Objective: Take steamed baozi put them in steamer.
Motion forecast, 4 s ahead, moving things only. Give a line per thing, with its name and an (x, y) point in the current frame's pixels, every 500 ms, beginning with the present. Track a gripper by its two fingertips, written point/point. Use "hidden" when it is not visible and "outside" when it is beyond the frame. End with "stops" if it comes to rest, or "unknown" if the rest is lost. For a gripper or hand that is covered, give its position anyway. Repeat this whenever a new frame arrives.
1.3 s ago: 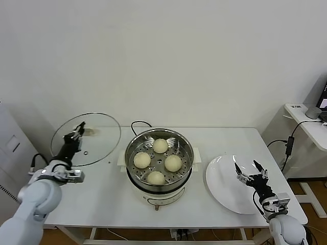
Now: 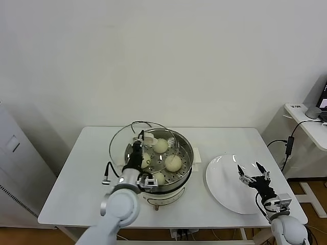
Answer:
glass lid with cream handle: (144, 149) (153, 153) (159, 156) stops
robot's left gripper: (142, 130)/(142, 132) (152, 134)/(152, 135) (158, 137)/(158, 138) (159, 139)/(160, 140) (159, 140)/(159, 145) (157, 141)/(165, 157) (109, 123)/(130, 134) (83, 145)/(103, 148) (79, 159)/(98, 159)

